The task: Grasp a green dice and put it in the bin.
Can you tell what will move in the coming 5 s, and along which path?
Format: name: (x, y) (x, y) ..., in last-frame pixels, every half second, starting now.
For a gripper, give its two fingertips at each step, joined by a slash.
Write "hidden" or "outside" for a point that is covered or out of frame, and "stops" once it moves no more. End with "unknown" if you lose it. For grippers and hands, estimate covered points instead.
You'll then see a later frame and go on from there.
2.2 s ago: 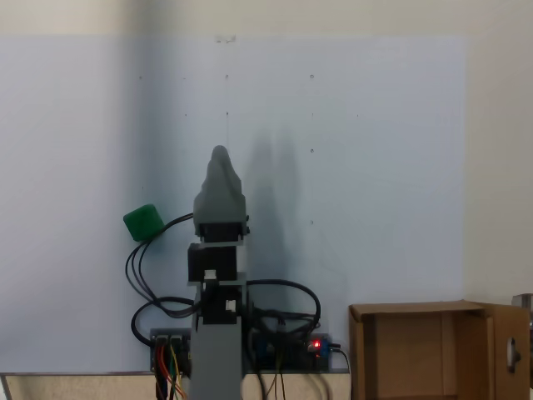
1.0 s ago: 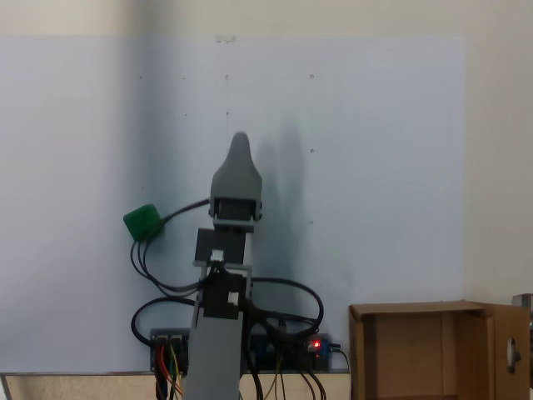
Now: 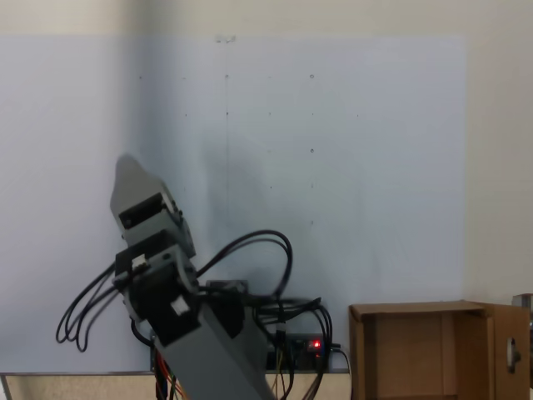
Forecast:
grey robot gripper: (124, 155)/(131, 167) (123, 175)/(139, 194) (122, 196)/(147, 222) (124, 201)/(150, 230) (128, 202)/(152, 233) (131, 204)/(154, 236) (134, 205)/(155, 237) (137, 206)/(155, 238) (137, 205)/(154, 238) (136, 203)/(153, 238) (138, 207)/(154, 240)

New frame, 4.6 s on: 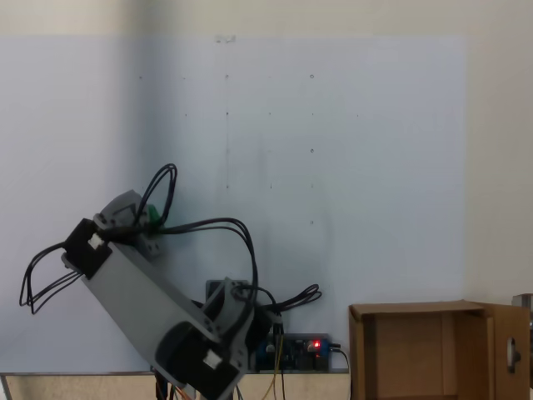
green dice: (144, 223) (145, 225) (148, 229) hidden hidden hidden hidden (322, 192) (400, 269) (425, 358) (416, 351)
grey robot gripper: (136, 202)/(152, 238) (139, 208)/(154, 240) (142, 214)/(155, 243) (142, 215)/(153, 243) (141, 211)/(149, 239) (170, 194)/(172, 222) (241, 178)/(234, 206) (332, 181)/(315, 206) (416, 266)/(389, 279) (441, 362)/(409, 364) (444, 370)/(399, 369)

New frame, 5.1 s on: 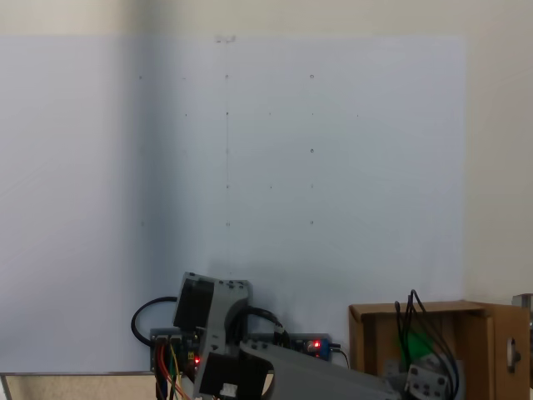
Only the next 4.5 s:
grey robot gripper: (445, 370)/(397, 368) (458, 373)/(403, 367) (461, 255)/(423, 271) (364, 134)/(352, 152) (262, 126)/(260, 137) (236, 116)/(236, 123) (233, 122)/(233, 127) (240, 127)/(240, 132) (238, 142)/(239, 141) (237, 151)/(238, 147)

